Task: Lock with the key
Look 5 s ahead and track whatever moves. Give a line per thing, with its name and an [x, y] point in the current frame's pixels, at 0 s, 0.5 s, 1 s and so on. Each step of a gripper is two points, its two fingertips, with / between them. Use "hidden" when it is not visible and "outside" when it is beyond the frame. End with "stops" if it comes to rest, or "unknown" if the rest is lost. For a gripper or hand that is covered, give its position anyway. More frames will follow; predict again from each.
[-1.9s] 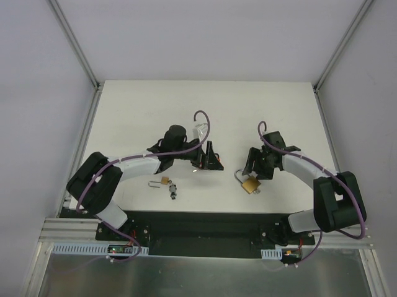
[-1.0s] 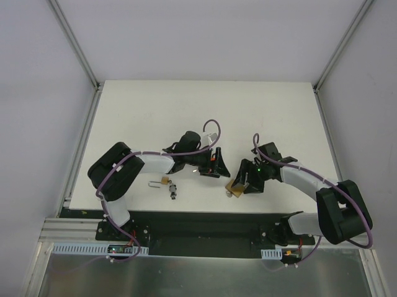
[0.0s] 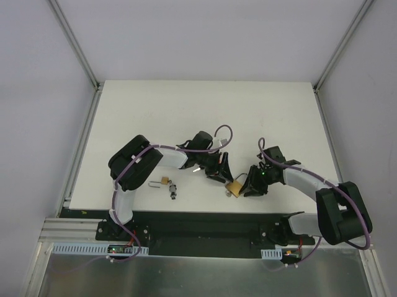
large brass padlock with key: [236, 187] [238, 186] [240, 183] [237, 176] [219, 165] [212, 167] [212, 173] [213, 175] [211, 168] [208, 161] [207, 151]
robot's left gripper: [227, 181]/[234, 180] [232, 184]/[237, 184] [238, 183]/[239, 183] [233, 174]/[234, 174] [213, 153]/[214, 154] [206, 168]/[206, 168] [208, 174]/[208, 174] [208, 174]/[208, 175] [201, 156]/[209, 165] [189, 136]/[203, 149] [196, 132]/[206, 151]
robot's right gripper: [240, 193]/[244, 195] [240, 196]/[240, 196] [240, 196]/[240, 196] [240, 184]/[247, 187] [235, 167]/[250, 168] [225, 161]/[235, 158] [220, 165]/[222, 164] [217, 168]/[217, 168] [216, 166]/[216, 166] [213, 157]/[213, 157] [210, 148]/[210, 148]

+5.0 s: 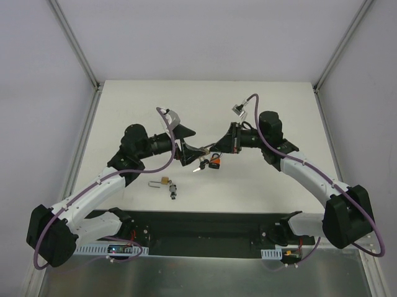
large brass padlock with key: [207, 151] [204, 139] [204, 136] [204, 138] [204, 141] [205, 142] [205, 141] [203, 139] stops
robot's left gripper: [196, 132]/[206, 151] [200, 131]/[206, 151] [203, 136]/[206, 147] [204, 139]/[205, 142] [204, 138]/[205, 142] [205, 142]/[205, 145] [205, 141]/[205, 144] [203, 141]/[204, 142] stops
robot's right gripper: [210, 149]/[210, 149] [212, 135]/[212, 135] [213, 132]/[213, 132] [212, 133]/[212, 133] [212, 132]/[212, 132] [217, 129]/[218, 131] [223, 136]/[233, 135] [219, 140]/[231, 138] [216, 137]/[222, 136] [214, 137]/[218, 136] [215, 135]/[216, 135]

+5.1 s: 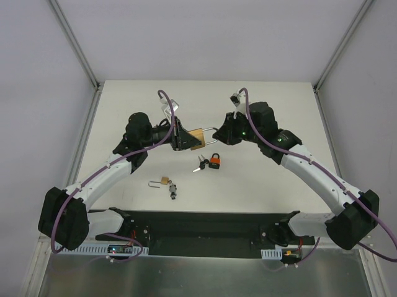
robot's right gripper: [215, 135]/[216, 134] [215, 133]/[216, 133] [216, 133]/[216, 133] [216, 134]/[216, 134] [216, 134]/[217, 134] [216, 133]/[217, 133] [215, 135]/[215, 135] [207, 141]/[221, 135] [210, 140]/[226, 132] [215, 137]/[224, 133] [221, 135]/[222, 135]

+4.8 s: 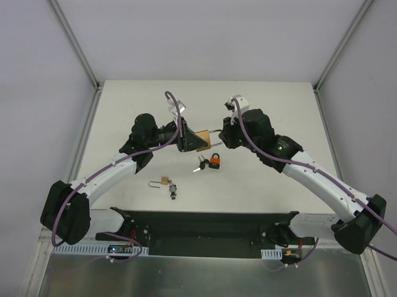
robot's right gripper: [220, 135]/[222, 134] [221, 135]/[222, 134] [222, 132]/[222, 132] [222, 132]/[223, 132] [222, 134]/[222, 134] [220, 136]/[221, 135] [217, 139]/[218, 138] [215, 142]/[215, 141] [212, 136]/[213, 135] [212, 133]/[213, 132] [210, 132]/[211, 131]

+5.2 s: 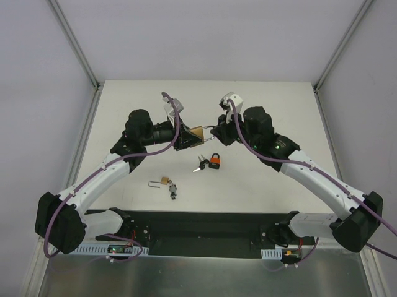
large brass padlock with key: [200, 135] [199, 135] [198, 126] [198, 127] [199, 134] [201, 132] [202, 129] [203, 131] [203, 131] [204, 133] [205, 137]
robot's left gripper: [203, 135]/[204, 138] [203, 135]/[204, 138] [204, 125]/[205, 127] [204, 125]/[205, 128] [204, 133]/[205, 136] [204, 131]/[205, 134] [209, 126]/[209, 128] [210, 128]/[210, 131] [210, 129]/[210, 131] [210, 130]/[210, 132] [204, 121]/[207, 143]
robot's right gripper: [209, 131]/[210, 131] [208, 132]/[208, 131] [204, 125]/[204, 125] [201, 129]/[207, 125] [207, 138]/[221, 127] [213, 135]/[223, 123] [216, 127]/[221, 119] [211, 118]/[212, 115] [210, 124]/[211, 122] [210, 125]/[210, 125] [210, 126]/[210, 126]

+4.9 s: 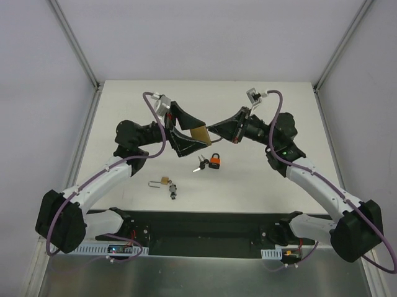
large brass padlock with key: [204, 135] [209, 145] [210, 155] [209, 154] [208, 150] [209, 144] [209, 142] [212, 141] [217, 139] [219, 139] [221, 140]
robot's left gripper: [206, 123]/[207, 143] [201, 128]/[204, 149] [211, 148]/[210, 164] [213, 160]/[212, 162] [212, 155]/[213, 157] [214, 143]/[215, 146] [215, 141]/[215, 144] [213, 140]/[214, 148] [201, 138]/[205, 151] [216, 147]/[216, 158] [221, 151]/[221, 153]
robot's right gripper: [210, 126]/[210, 126] [208, 139]/[209, 139] [206, 148]/[206, 148] [206, 147]/[206, 146] [213, 134]/[224, 122] [208, 129]/[215, 120] [200, 130]/[200, 129] [200, 130]/[200, 130] [211, 126]/[212, 125] [215, 126]/[215, 126] [215, 126]/[216, 125]

